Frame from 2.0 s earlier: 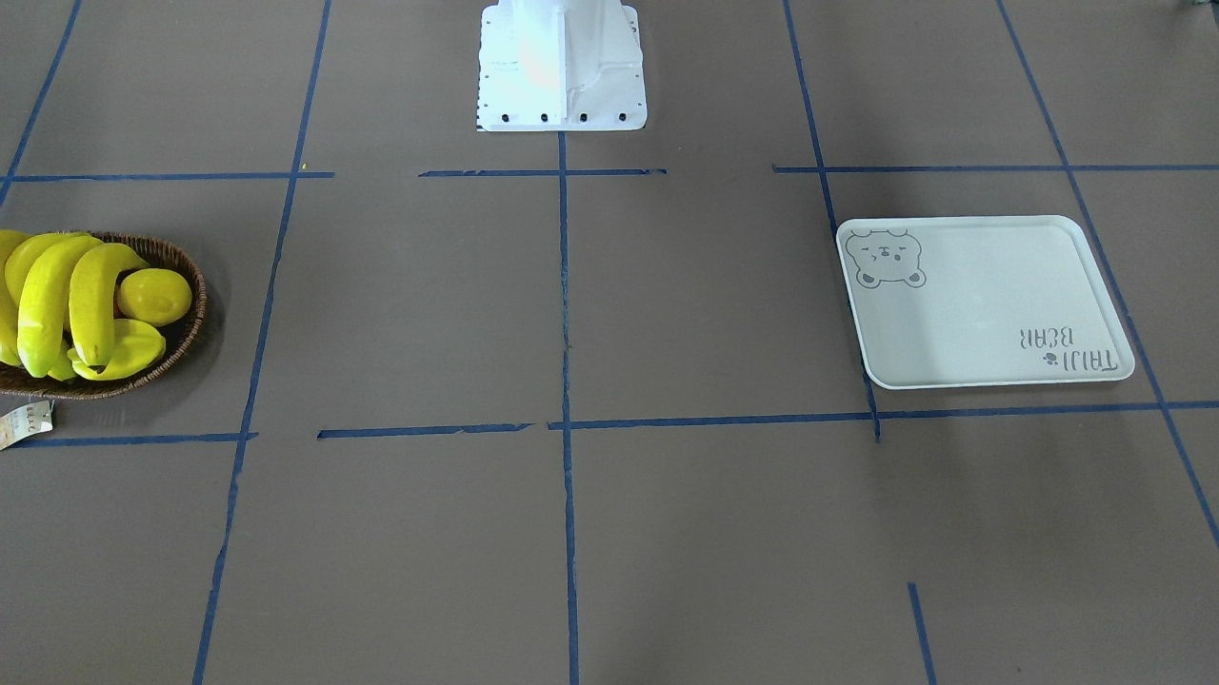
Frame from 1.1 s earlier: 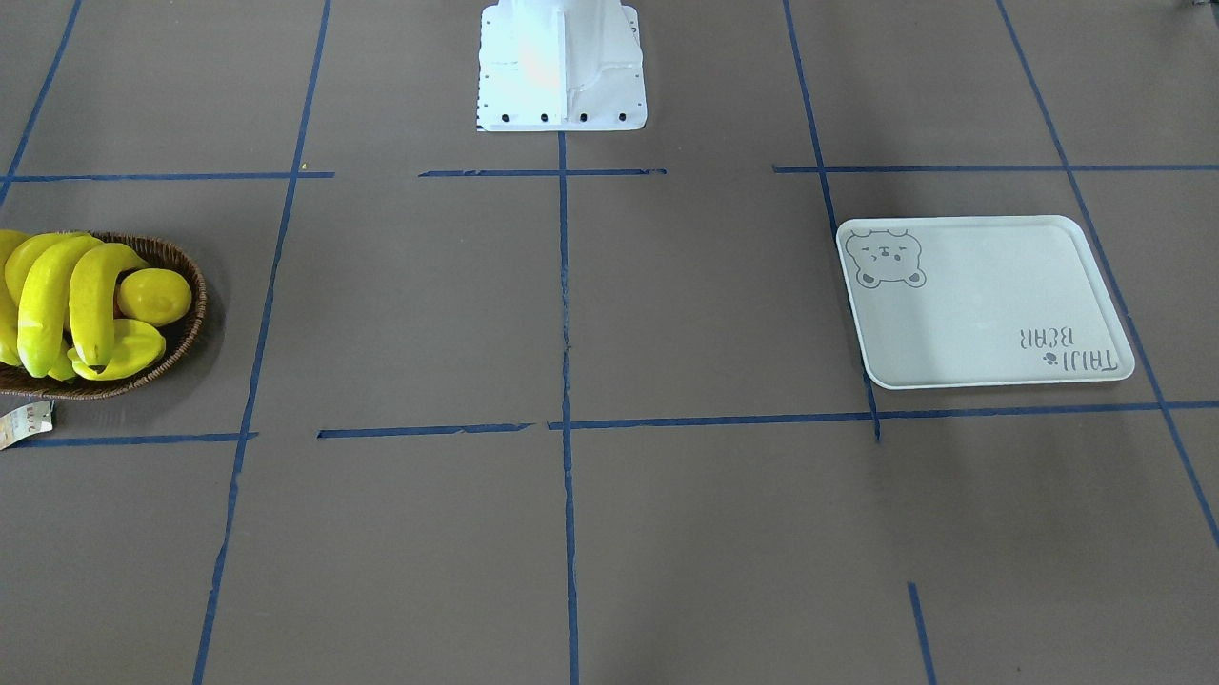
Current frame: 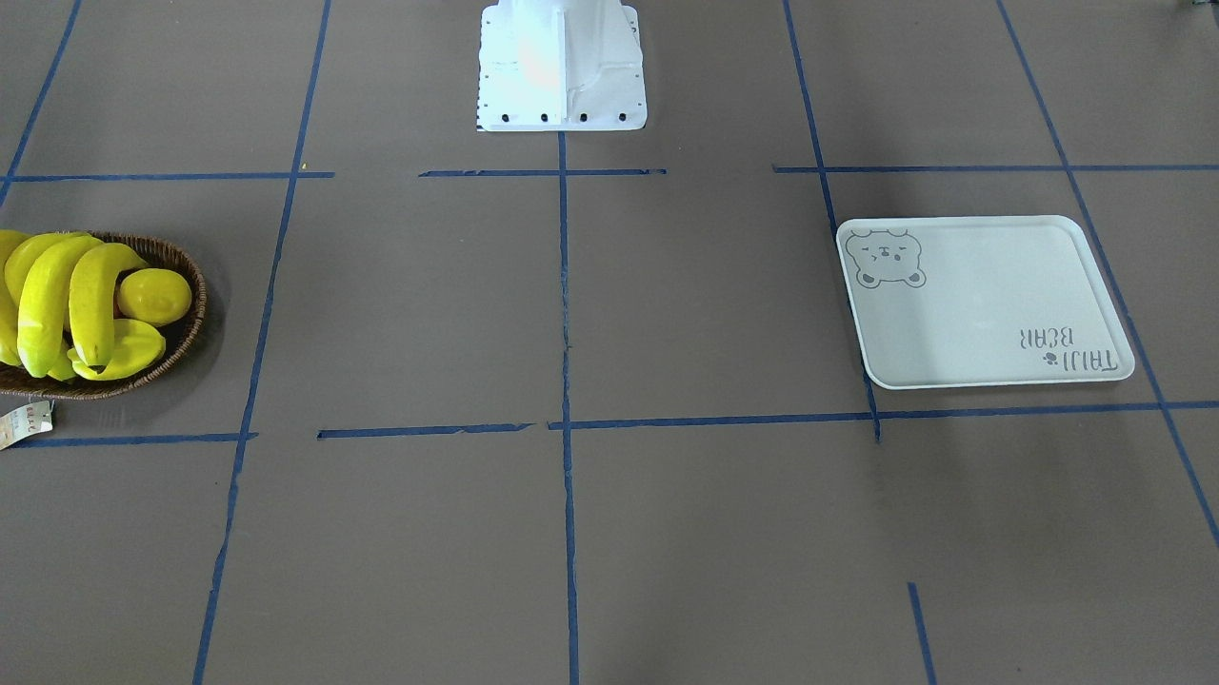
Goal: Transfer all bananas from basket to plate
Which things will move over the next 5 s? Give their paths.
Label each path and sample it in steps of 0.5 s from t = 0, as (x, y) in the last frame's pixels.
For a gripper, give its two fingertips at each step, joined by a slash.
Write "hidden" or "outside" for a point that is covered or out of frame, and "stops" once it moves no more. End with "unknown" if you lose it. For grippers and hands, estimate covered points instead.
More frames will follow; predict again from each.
robot's right gripper: outside outside outside outside outside outside (6, 247)/outside (11, 248)/outside (7, 253)/outside outside outside

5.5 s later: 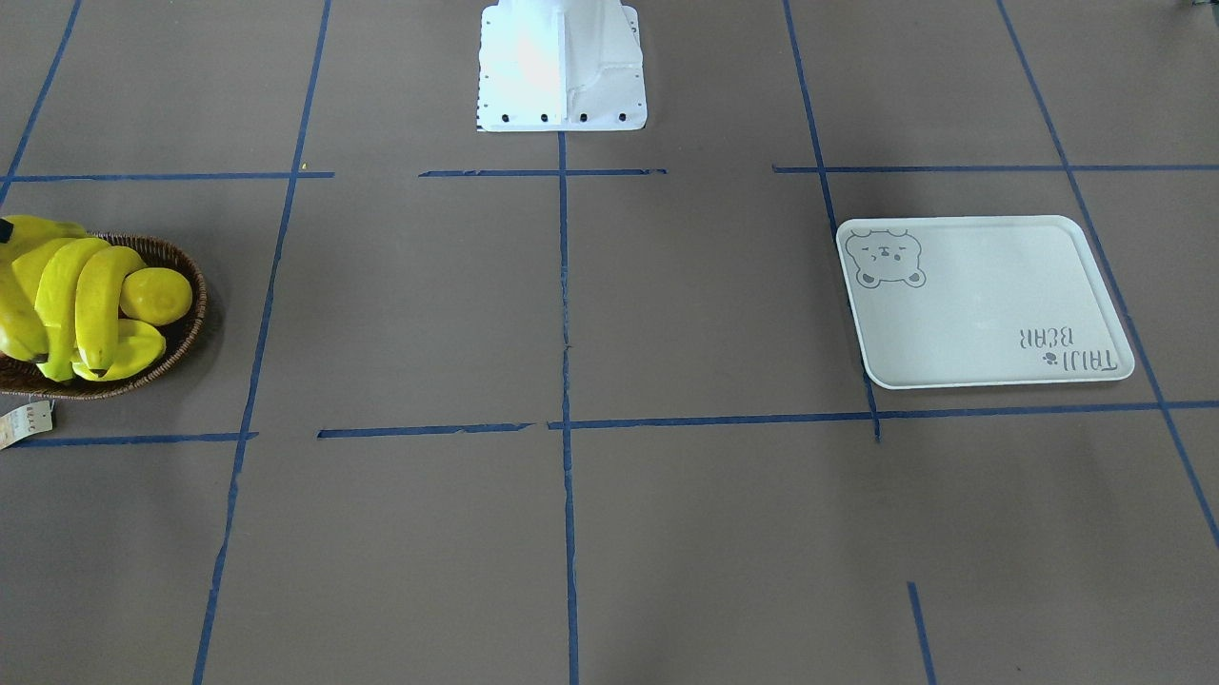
yellow banana: (17, 289) (215, 287) (414, 284) (524, 258) (563, 240) (574, 233) (583, 227) (589, 225) (593, 225) (697, 251) (829, 284)
robot's left gripper: outside outside (1126, 333)/(1069, 327) (936, 320)/(890, 315) (730, 279)/(688, 269) (638, 244)/(594, 229) (602, 230)/(556, 215) (582, 230)/(551, 221) (576, 230)/(561, 226) (606, 245)/(591, 242) (776, 299)/(761, 300)
robot's right gripper: (8, 235)/outside (228, 252)/(201, 267) (424, 242)/(395, 253) (534, 203)/(503, 213) (567, 187)/(537, 197) (574, 181)/(543, 191) (580, 176)/(549, 186) (583, 172)/(552, 182) (588, 166)/(545, 181) (598, 143)/(526, 170) (577, 142)/(505, 169)

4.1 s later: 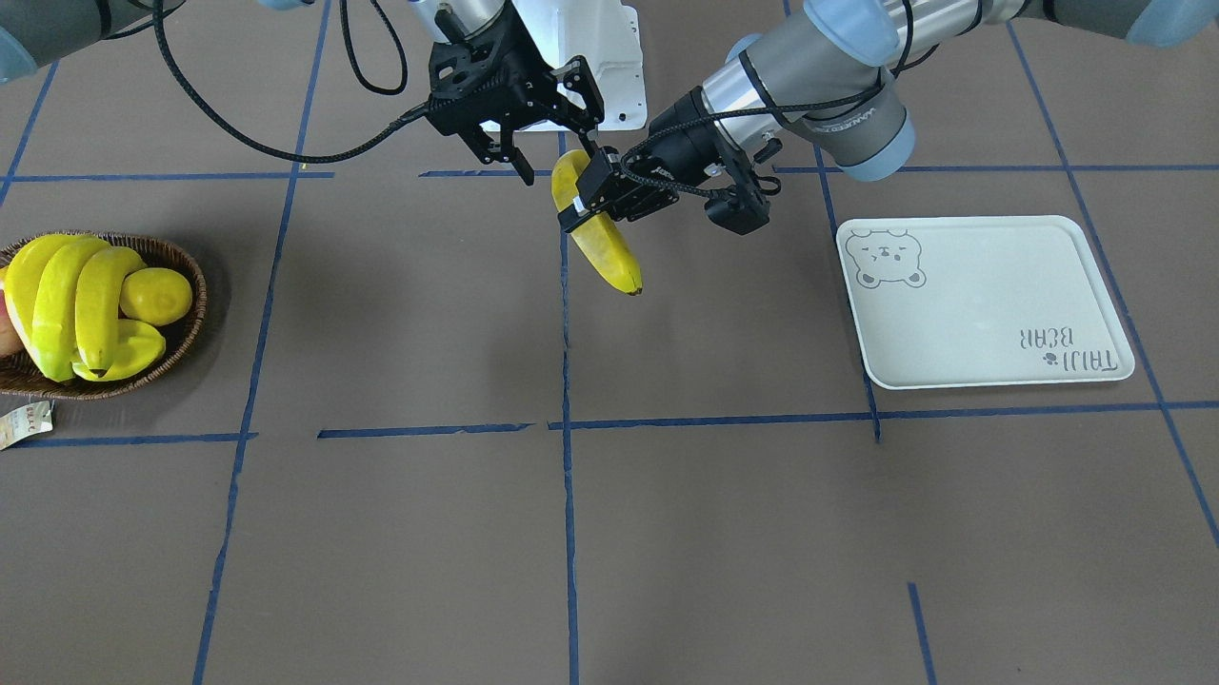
yellow banana: (594, 225) (726, 258) (858, 292) (950, 296) (1027, 289) (1065, 290) (1061, 297) stops
robot's left gripper: (577, 231)/(562, 226) (632, 257)/(617, 256) (822, 305)/(807, 306) (985, 292)/(970, 294) (1047, 287)/(1031, 290) (1060, 294)/(1042, 297) (1080, 290)/(1033, 296) (1115, 283)/(1069, 288) (1134, 283)/(1085, 283) stops
robot's right gripper: (594, 159)/(536, 180) (597, 142)/(524, 170) (569, 142)/(497, 169) (545, 151)/(472, 175) (534, 159)/(461, 180) (531, 161)/(458, 182) (511, 164)/(438, 184) (398, 193)/(323, 210) (261, 203)/(180, 219) (209, 230)/(127, 243) (181, 257)/(98, 267)

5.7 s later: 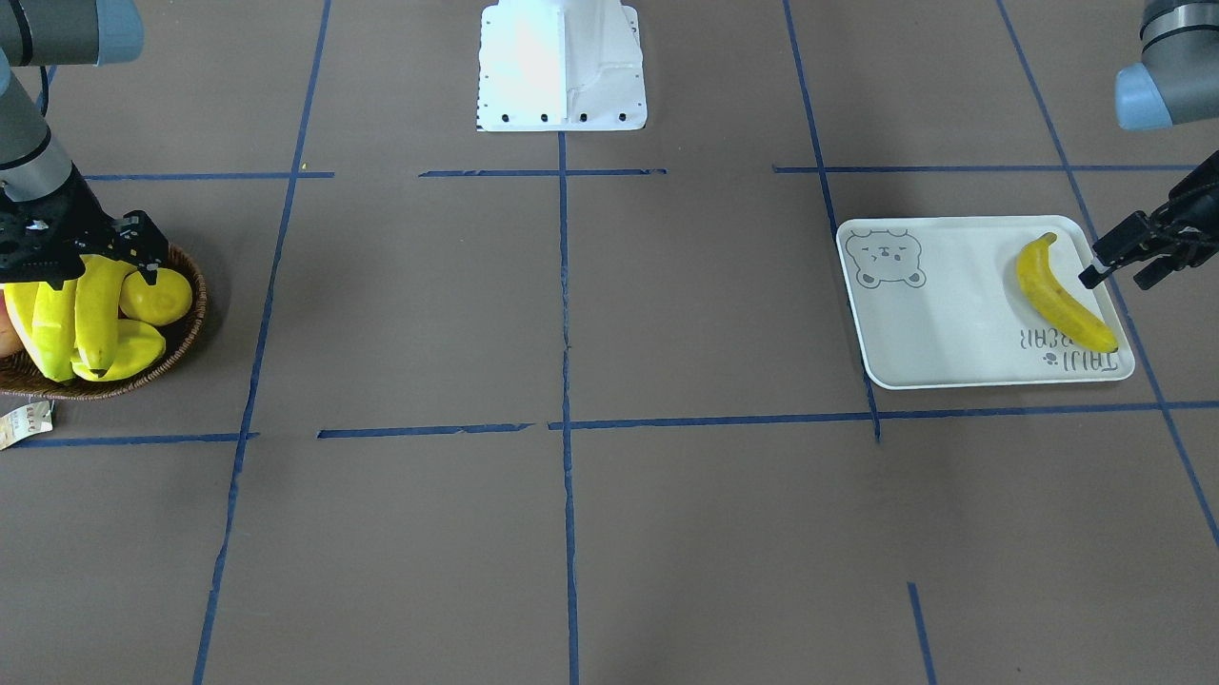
yellow banana: (99, 304) (99, 304) (99, 304) (99, 304) (99, 304) (108, 291) (119, 273) (130, 255) (285, 239) (399, 219) (491, 199)
robot's left gripper: (1137, 285)/(1086, 284) (1137, 285)/(1086, 284) (1137, 286)/(1086, 284) (1137, 286)/(1085, 285) (1136, 288)/(1084, 286) (1136, 288)/(1085, 286) (1136, 287)/(1084, 285) (1134, 288)/(1082, 286) (1102, 314)/(1053, 312) (960, 320)/(918, 321) (768, 279)/(728, 276)
robot's right gripper: (153, 279)/(68, 284) (151, 282)/(81, 285) (145, 282)/(82, 285) (142, 282)/(79, 284) (139, 285)/(77, 286) (129, 287)/(89, 288) (94, 265)/(54, 267) (134, 226)/(94, 233) (295, 211)/(261, 224) (444, 191)/(412, 203) (506, 174)/(475, 187)

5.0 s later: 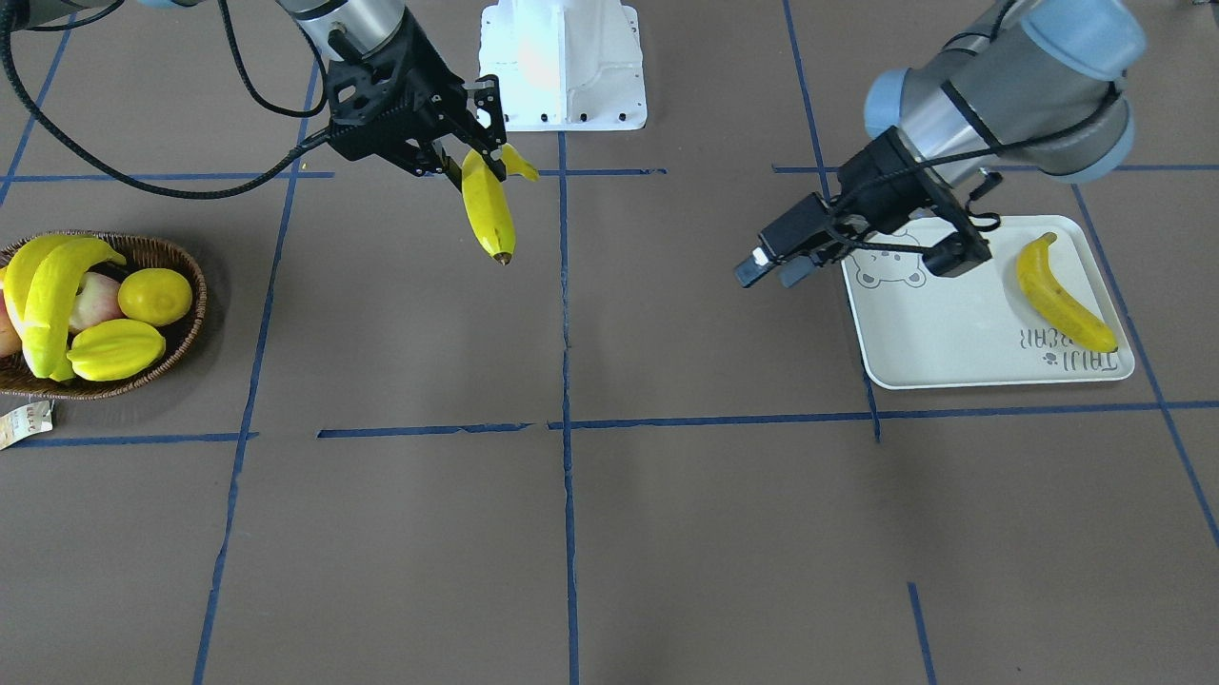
yellow banana: (490, 200) (508, 190) (526, 180) (544, 170) (548, 169) (562, 179) (580, 193) (671, 220) (771, 242) (864, 257) (956, 272)
robot's left gripper: (780, 282)/(740, 280) (672, 241)/(629, 230) (605, 210)/(558, 190) (559, 192)/(511, 169) (544, 192)/(514, 179) (536, 190)/(518, 181) (559, 211)/(542, 205) (668, 264)/(649, 265) (797, 273)/(777, 278) (936, 288)/(917, 296) (999, 308)/(981, 319)
robot's right gripper: (503, 176)/(472, 188) (532, 162)/(501, 174) (547, 150)/(516, 163) (555, 142)/(524, 157) (556, 140)/(525, 155) (564, 127)/(517, 150) (566, 86)/(495, 124) (526, 74)/(455, 113) (464, 104)/(392, 135) (450, 124)/(378, 151) (450, 130)/(377, 156)

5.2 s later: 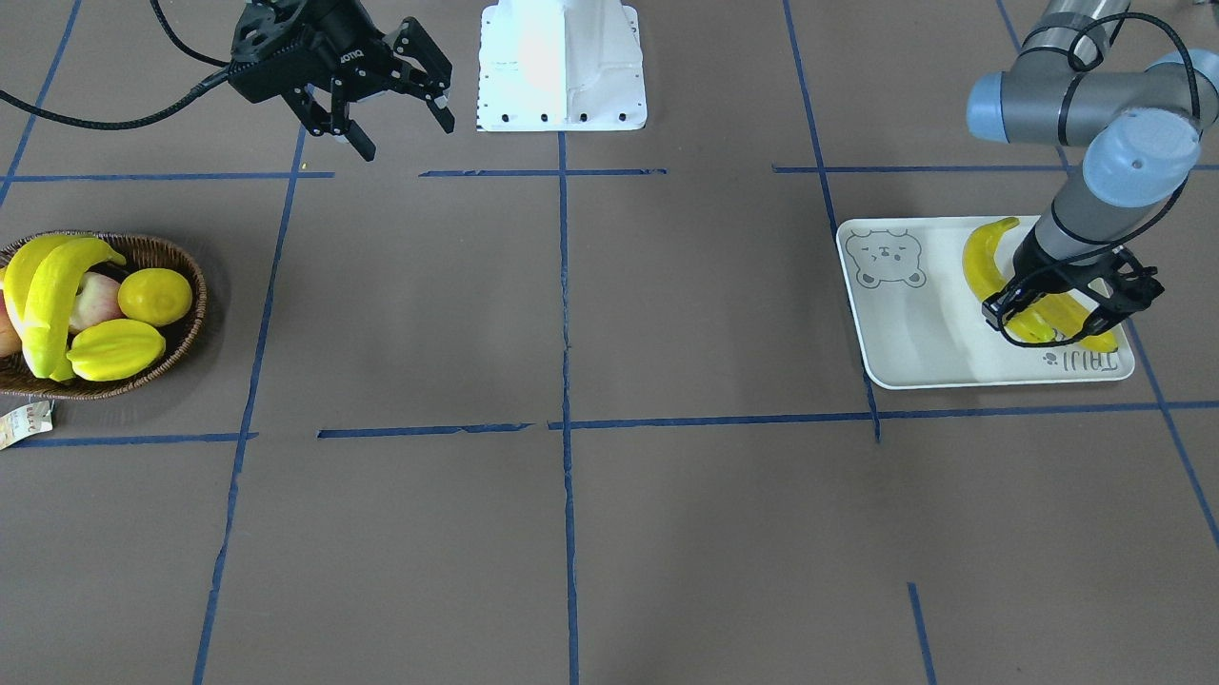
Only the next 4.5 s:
yellow banana: (1002, 280) (1013, 298) (1017, 307) stops
robot's left gripper: (1012, 313)/(994, 325) (1026, 319)/(1007, 332) (1058, 310)/(1001, 335) (1065, 296)/(1001, 309) (1067, 285)/(1003, 294) stops
robot's right gripper: (450, 130)/(378, 156) (449, 130)/(377, 156) (409, 146)/(335, 168) (290, 177)/(211, 193) (167, 172)/(86, 182) (110, 209)/(38, 220) (93, 238)/(26, 244) (88, 250)/(32, 253) (96, 258)/(43, 260) (100, 262)/(48, 264)

